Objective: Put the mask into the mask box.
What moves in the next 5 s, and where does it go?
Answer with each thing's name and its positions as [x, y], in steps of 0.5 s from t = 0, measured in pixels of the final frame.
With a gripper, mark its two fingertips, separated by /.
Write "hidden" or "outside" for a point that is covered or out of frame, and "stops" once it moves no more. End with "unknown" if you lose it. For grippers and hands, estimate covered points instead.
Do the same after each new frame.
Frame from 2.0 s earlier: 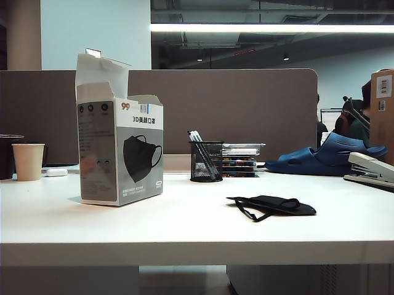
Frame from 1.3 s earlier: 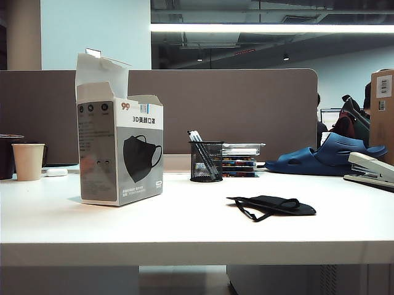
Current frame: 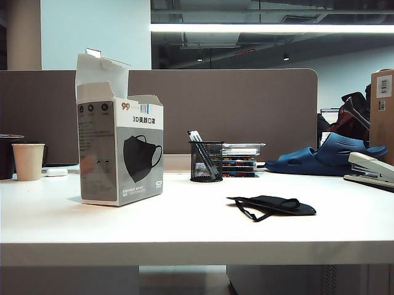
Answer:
black face mask: [275, 206] [275, 206] [275, 206] [275, 206] [274, 206] [269, 205] [277, 199] [256, 165] [240, 132] [226, 109] [209, 89]
robot's left gripper: outside outside outside outside outside outside outside outside outside [8, 16]/[23, 8] [35, 40]/[51, 36]
robot's right gripper: outside outside [381, 22]/outside [292, 112]/[339, 132] [270, 188]/[313, 191] [258, 209]/[299, 206] [276, 209]/[277, 208] [253, 174]/[255, 174] [234, 132]/[235, 133] [217, 107]/[218, 108] [206, 90]/[207, 91]

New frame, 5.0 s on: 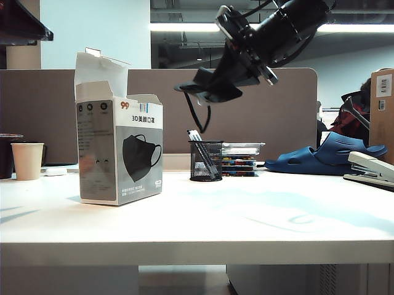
black face mask: [209, 90] [195, 71] [179, 55] [168, 48] [136, 48] [134, 70] [127, 88] [128, 84] [124, 76] [124, 62] [124, 64]
grey and white mask box: [118, 138] [118, 138] [118, 138] [118, 138] [121, 138] [131, 139] [124, 135] [123, 134] [112, 134] [96, 131] [106, 131]
robot's left gripper: [34, 39]/[50, 35] [55, 57]/[74, 53] [63, 72]/[82, 68] [83, 78]/[100, 75] [92, 74]/[93, 74] [99, 72]/[100, 71] [96, 64]/[97, 64] [94, 65]/[96, 64] [88, 66]/[90, 66] [68, 69]/[70, 68] [85, 63]/[86, 62]
robot's right gripper: [207, 91]/[208, 92] [190, 68]/[191, 69] [178, 54]/[179, 55] [176, 48]/[177, 49] [138, 48]/[139, 49] [132, 71]/[133, 72] [130, 97]/[132, 98] [120, 89]/[131, 97] [118, 90]/[131, 101] [121, 72]/[134, 84] [124, 71]/[128, 74]

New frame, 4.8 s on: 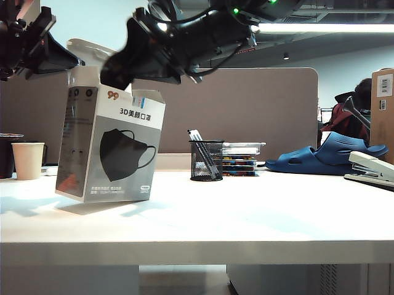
black face mask: [124, 61] [124, 67] [118, 65] [114, 63] hidden hidden hidden hidden hidden hidden hidden
grey and white mask box: [108, 131] [104, 132] [105, 132] [107, 132] [111, 132] [109, 135] [117, 139] stops
robot's left gripper: [82, 65]/[83, 64] [82, 65]/[83, 64] [81, 65]/[82, 64] [86, 64]/[87, 63] [90, 61]/[91, 60] [79, 69]/[80, 68] [70, 86]/[83, 80] [68, 74]/[92, 60] [30, 4]/outside outside outside
robot's right gripper: [126, 74]/[130, 78] [122, 87]/[128, 91] [104, 80]/[128, 99] [101, 64]/[131, 92] [100, 52]/[135, 80] [120, 60]/[125, 64] [174, 23]/[175, 23] outside outside outside outside

